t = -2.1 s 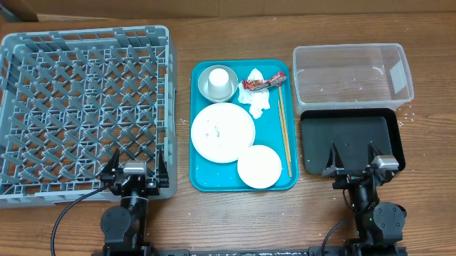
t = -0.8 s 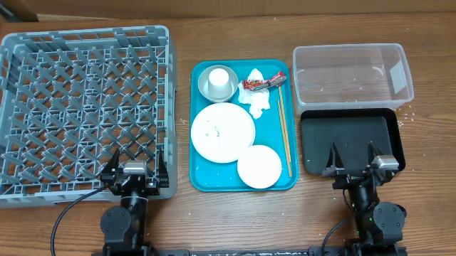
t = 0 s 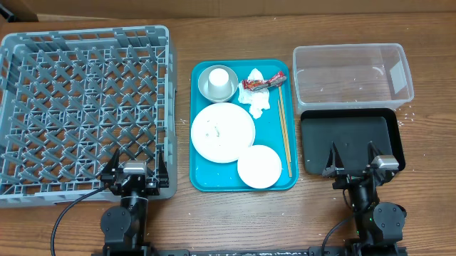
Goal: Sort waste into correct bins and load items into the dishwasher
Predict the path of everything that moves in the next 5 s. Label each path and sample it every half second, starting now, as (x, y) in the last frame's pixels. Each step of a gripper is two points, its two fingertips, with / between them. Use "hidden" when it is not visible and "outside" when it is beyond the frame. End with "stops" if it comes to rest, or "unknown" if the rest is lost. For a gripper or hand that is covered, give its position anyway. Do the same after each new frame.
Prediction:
robot's left gripper: (118, 150)/(158, 150) (118, 150)/(158, 150) (118, 150)/(158, 150) (118, 150)/(158, 150) (121, 137)/(165, 144) (102, 138)/(154, 141) (111, 71)/(158, 99) (154, 57)/(188, 81) (211, 64)/(240, 92) (214, 54)/(248, 75) (209, 58)/(243, 72)

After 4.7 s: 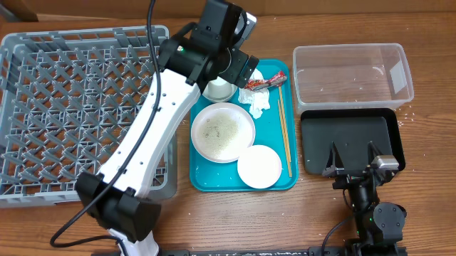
robot's left gripper: (210, 46)/(245, 65) (206, 59)/(232, 65) (200, 58)/(229, 61) (201, 67)/(230, 71) (205, 71)/(234, 75) (207, 71)/(235, 75) (207, 76)/(233, 79) (209, 76)/(231, 79) (208, 76)/(227, 79) (180, 51)/(200, 51) (95, 51)/(118, 45)

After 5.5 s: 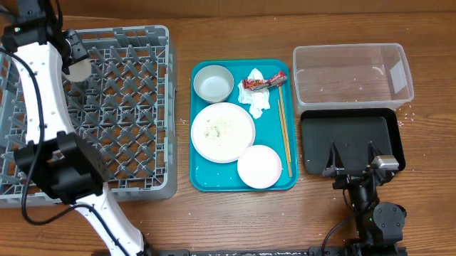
white cup: (78, 68) (86, 71) (93, 74) stops
grey bowl: (214, 84) (214, 84) (214, 84) (214, 84) (214, 84) (214, 84) (214, 84) (213, 83) (211, 82) (210, 81) (192, 66)
robot's left gripper: (60, 63)/(79, 53) (69, 64)/(89, 54) (65, 71)/(96, 55) (48, 60)/(82, 41) (53, 64)/(84, 41) (165, 45)/(190, 39) (223, 69)/(248, 74) (221, 84)/(237, 87) (222, 89)/(234, 91) (227, 87)/(228, 87) (223, 63)/(223, 63)

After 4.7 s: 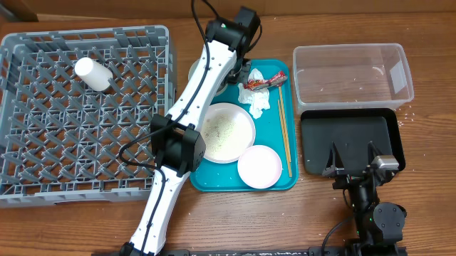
grey bowl: (209, 78) (181, 58) (119, 85) (127, 86) (119, 90) (112, 96) (114, 95) (107, 105) (101, 116) (101, 124) hidden
robot's left gripper: (228, 79)/(228, 79) (200, 51)/(200, 51) (137, 73)/(137, 73) (120, 74)/(120, 74) (126, 86)/(126, 86) (109, 88)/(109, 88) (114, 88)/(114, 88) (105, 101)/(109, 95) (54, 133)/(72, 118) (78, 97)/(84, 92) (170, 64)/(193, 63)

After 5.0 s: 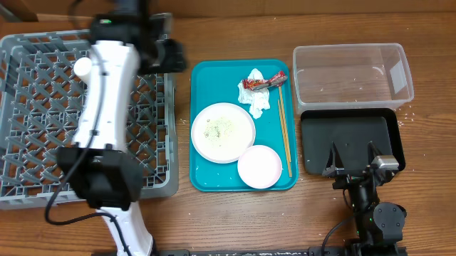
robot's left gripper: (170, 64)/(193, 63) (237, 59)/(253, 62) (152, 46)/(178, 39) (114, 51)/(145, 34) stops
robot's right gripper: (332, 143)/(369, 143) (332, 143)/(369, 143) (334, 143)/(371, 143) (377, 155)/(424, 146) (349, 61)/(401, 47) (286, 33)/(319, 22) (264, 46)/(293, 36) (241, 60)/(273, 55) (236, 61)/(268, 58) (236, 60)/(267, 60) (233, 64)/(263, 66)

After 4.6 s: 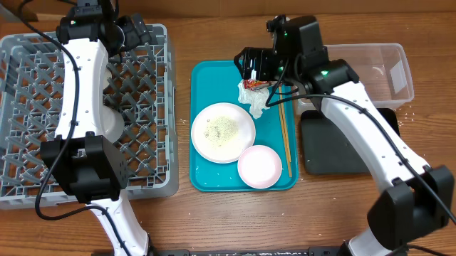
robot's right gripper: (236, 62)/(266, 62) (233, 65)/(264, 66) (236, 65)/(269, 67) (231, 50)/(263, 51) (228, 62)/(259, 64) (225, 60)/(257, 61) (221, 69)/(251, 70) (212, 72)/(242, 72) (214, 75)/(245, 74) (216, 76)/(247, 76) (232, 75)/(264, 78)

